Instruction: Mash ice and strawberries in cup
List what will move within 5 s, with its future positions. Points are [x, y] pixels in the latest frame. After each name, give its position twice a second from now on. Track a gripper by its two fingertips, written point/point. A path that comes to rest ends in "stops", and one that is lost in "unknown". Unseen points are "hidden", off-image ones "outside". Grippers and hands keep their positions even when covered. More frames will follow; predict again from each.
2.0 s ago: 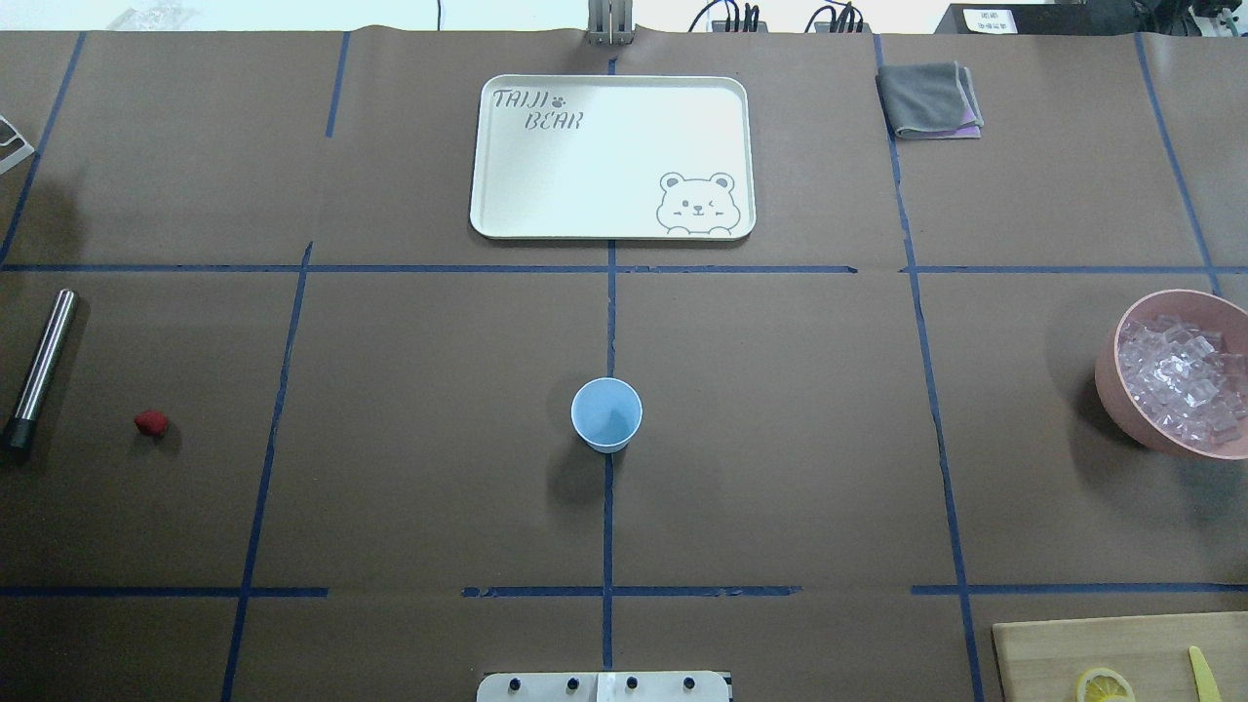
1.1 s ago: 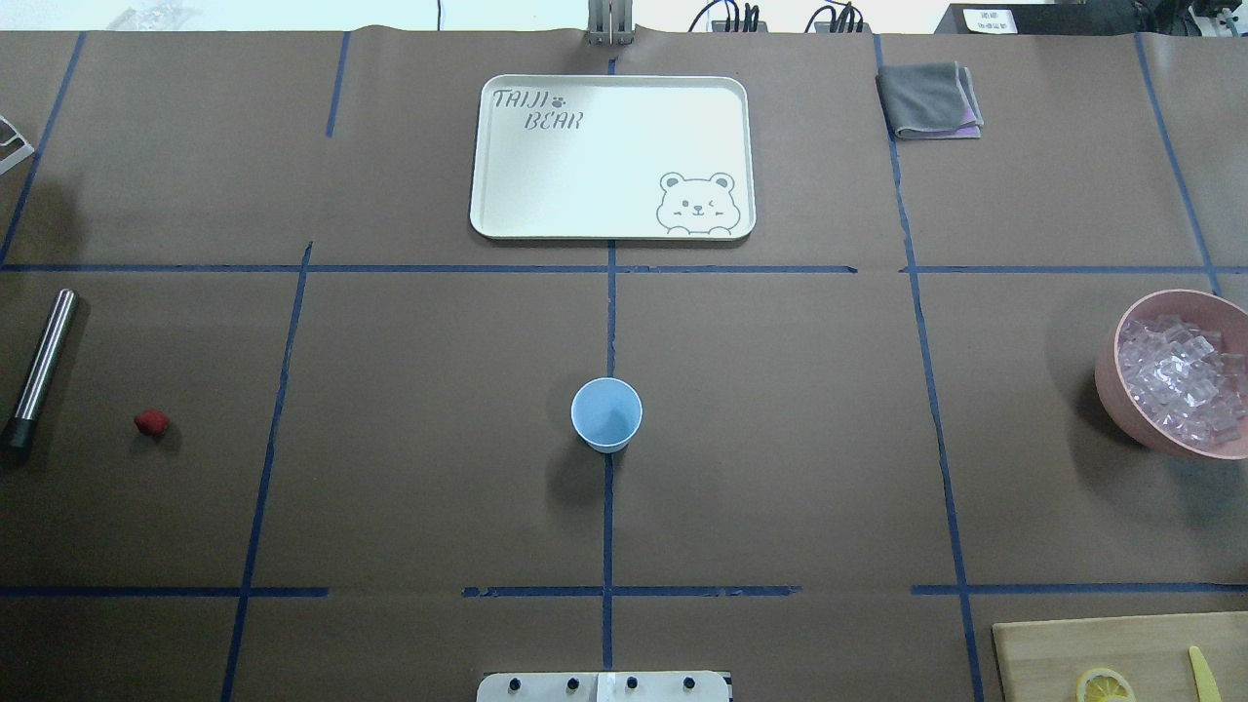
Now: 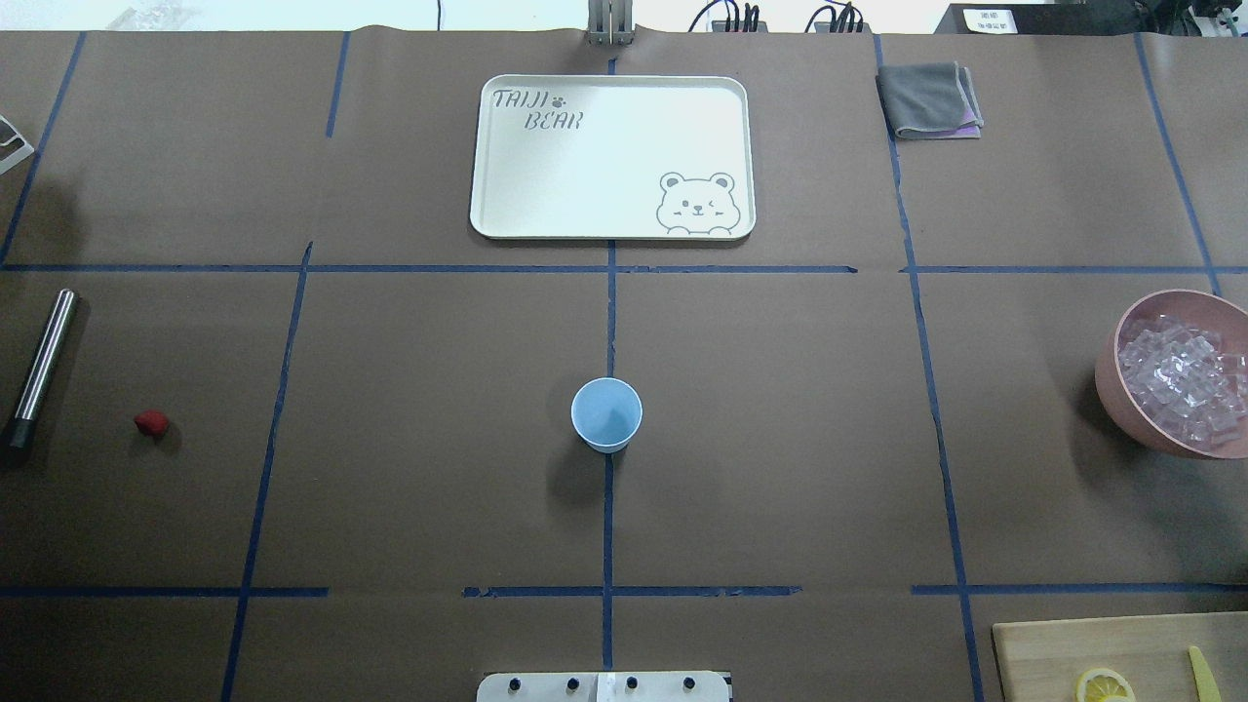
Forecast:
clear ice cube: [1188, 355] [1188, 355] [1188, 355] [1188, 355] [1185, 346] [1182, 337] [1172, 324] [1116, 287] [985, 286] [850, 310] [755, 341]
robot's right gripper: outside [1198, 312]/outside [1168, 317]/[1231, 321] [1167, 340]/[1224, 343] [1172, 353]/[1221, 355] [1181, 352]/[1198, 352] [1157, 313]/[1173, 312] [1087, 275]/[1103, 273] [971, 281]/[987, 278] [828, 307]/[845, 304] [735, 341]/[754, 339]

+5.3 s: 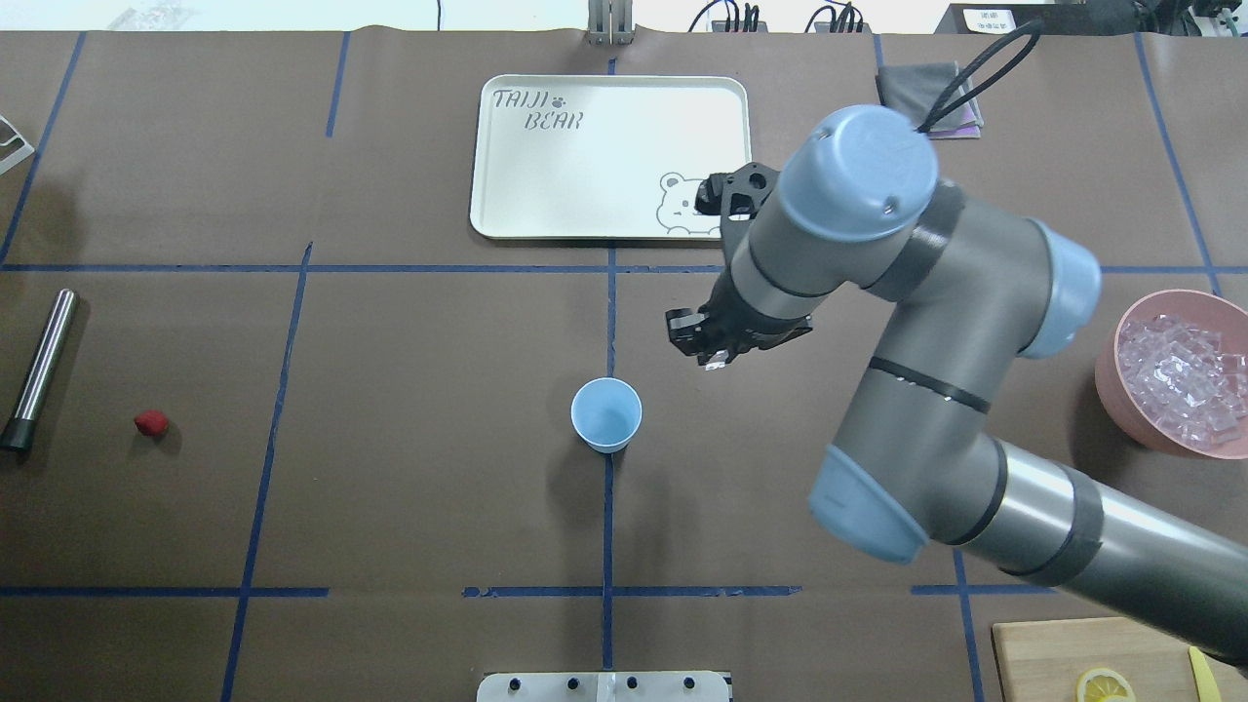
clear ice cube: [714, 361] [625, 383] [604, 403] [606, 417] stops
robot's right gripper: [685, 362]/[705, 360] [608, 378]/[627, 378] [594, 403]/[613, 403] [581, 407]/[633, 407] [577, 378]/[658, 380] [691, 307]/[771, 304] [910, 274]/[979, 252] [1105, 303]/[1159, 265] [1176, 354]/[1221, 311] [1159, 382]/[1199, 337] [1156, 399]/[1191, 357]

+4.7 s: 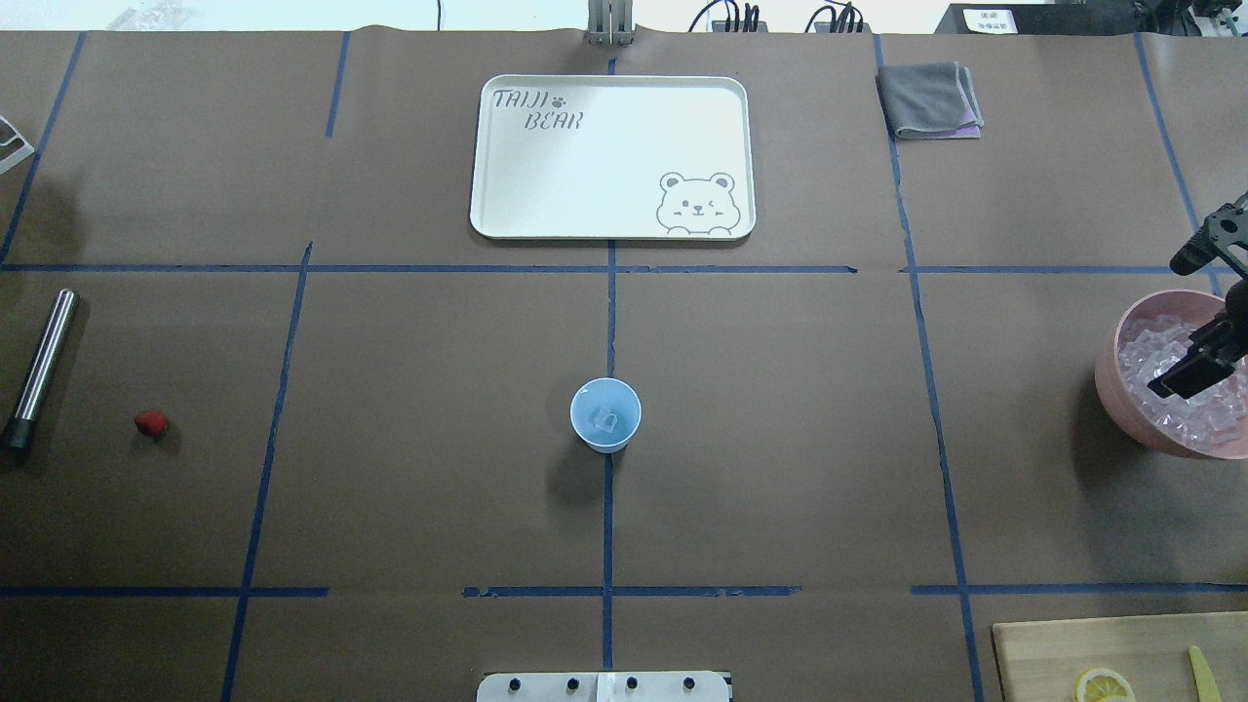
clear ice cube: [1162, 390] [1162, 390] [1162, 390] [1157, 374] [1145, 345] [960, 337] [841, 354] [630, 396] hidden hidden hidden
robot's right gripper: [1154, 393]/[1191, 349] [1158, 402]/[1192, 362] [1158, 393]/[1176, 372] [1164, 376]/[1173, 365] [1130, 339]/[1146, 334] [952, 337]/[970, 337] [779, 361]/[799, 363] [633, 389]/[653, 392] [600, 415]/[619, 418] [593, 414]/[612, 416] [577, 409]/[626, 415]

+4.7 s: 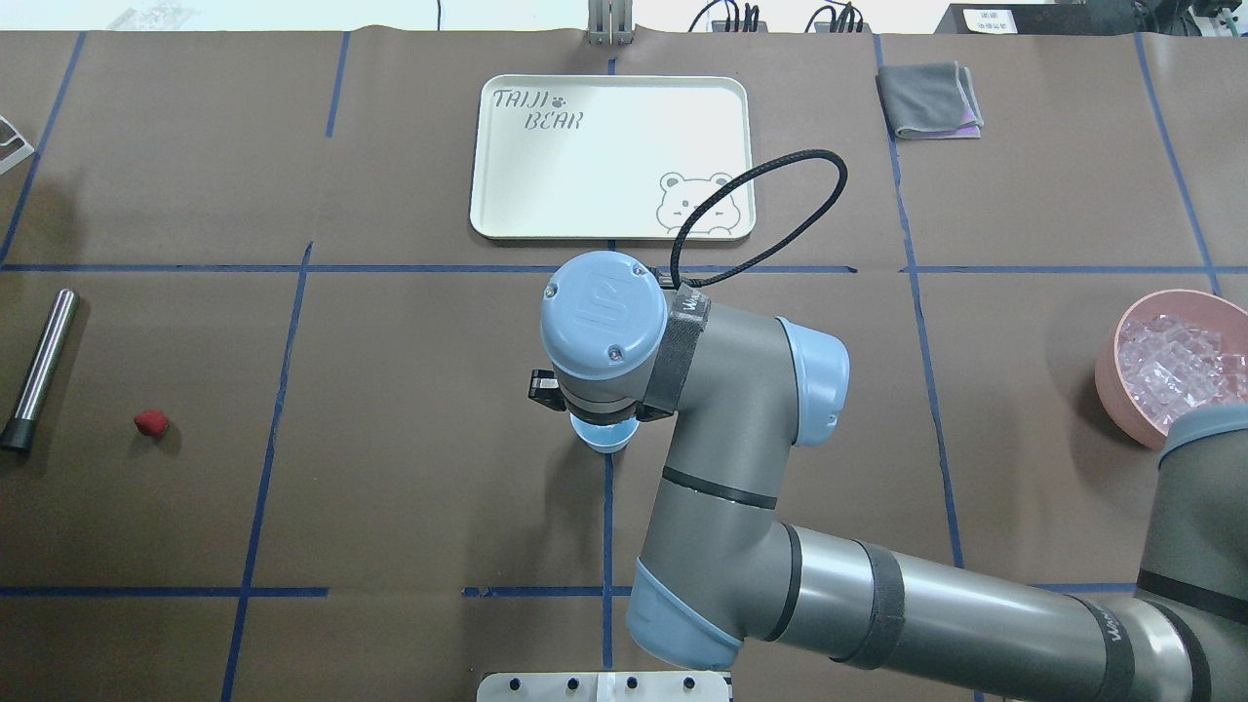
clear ice cube: [1186, 404] [1186, 404] [1186, 404] [1186, 404] hidden [1186, 404] [1186, 404] [1186, 404] [1186, 404] [1187, 391] [1141, 327]
robot's right gripper: [589, 412]/[614, 415] [562, 406]/[640, 415] [591, 381]/[672, 390] [752, 363]/[833, 358] [946, 358]/[1024, 338] [1081, 378]/[1151, 350] [1142, 395]/[1205, 366] [1172, 409]/[1234, 380] [1177, 408]/[1221, 387] [1186, 395]/[1202, 387] [1141, 333]/[1157, 326]

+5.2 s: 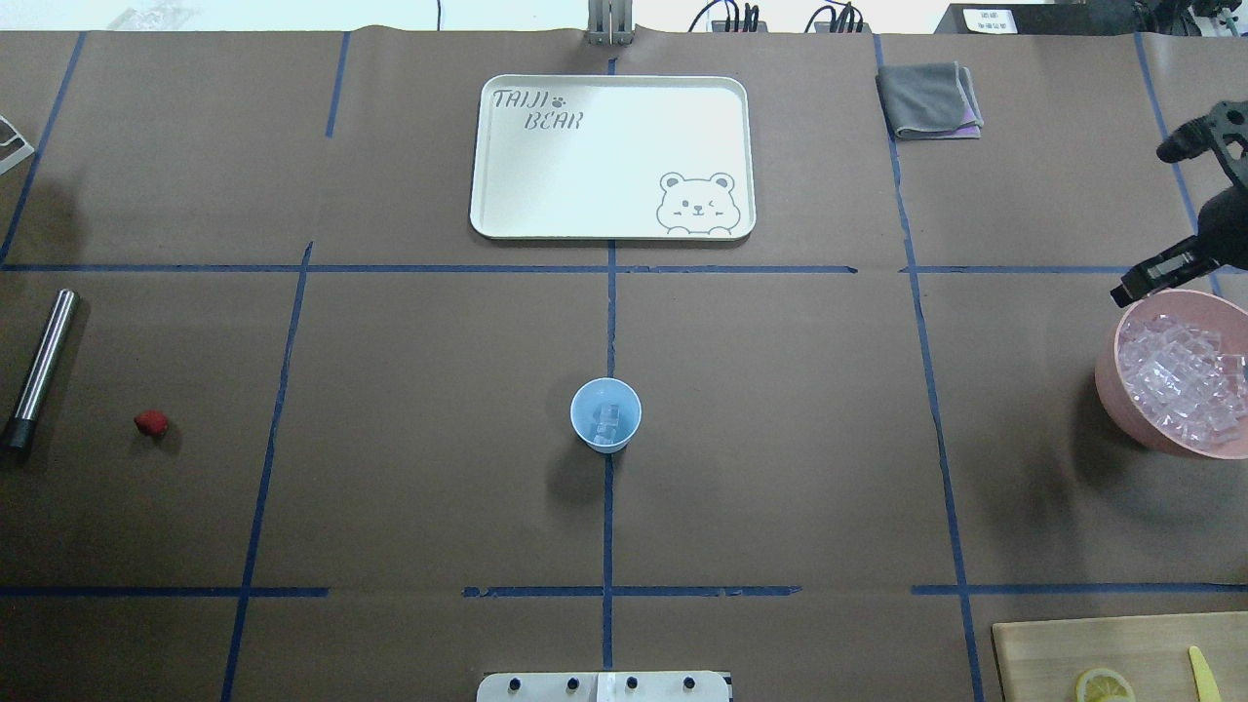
clear ice cube: [1121, 302] [953, 305] [808, 319] [713, 361] [619, 402] [601, 407] stops
robot's right gripper: [1112, 300]/[1129, 293] [959, 288]/[978, 282] [789, 312]/[810, 308] [657, 350]/[679, 348] [583, 405]/[605, 404] [579, 407]/[601, 406] [593, 400]/[614, 400] [575, 400]/[637, 398] [574, 382]/[655, 380] [702, 318]/[782, 310] [922, 268]/[995, 249]

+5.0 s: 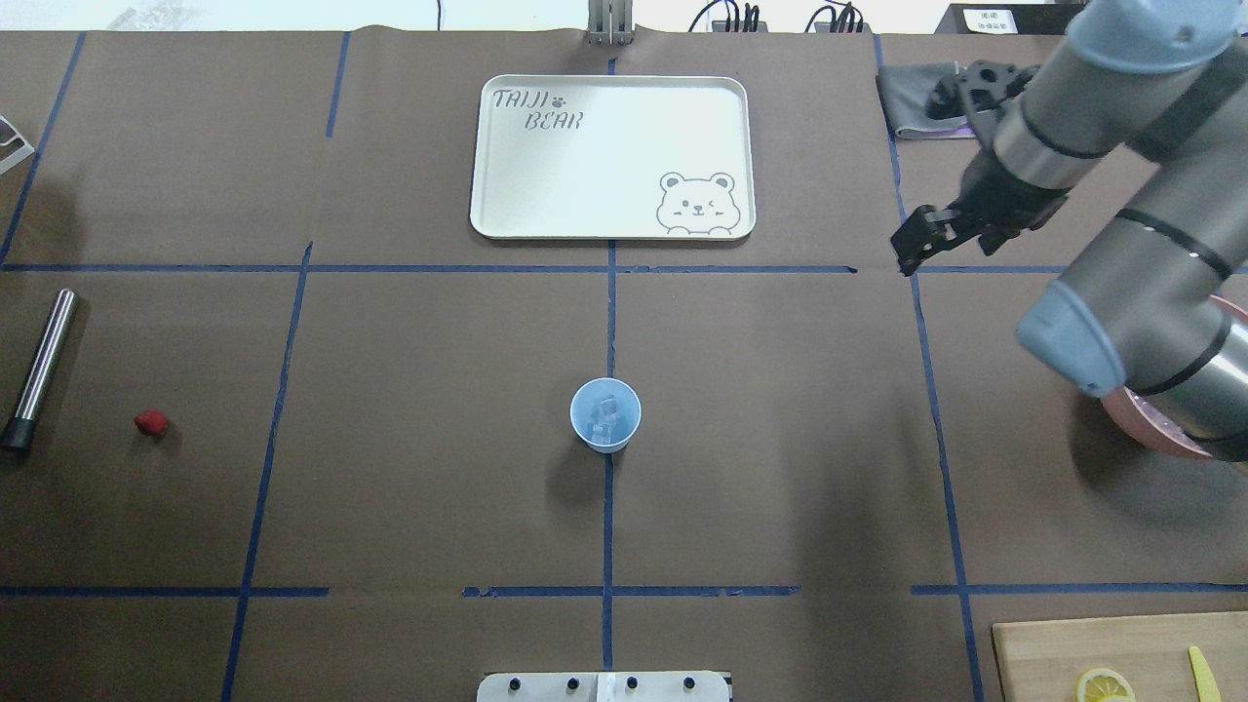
robot's left gripper: outside outside outside outside outside outside/[67, 305] [57, 343]/[127, 349] [95, 384]/[165, 391] [105, 402]/[175, 410] [111, 413]/[180, 422] [112, 419]/[181, 428]
robot's right gripper: [935, 266]/[1008, 247] [1180, 270]/outside outside outside outside outside outside stops

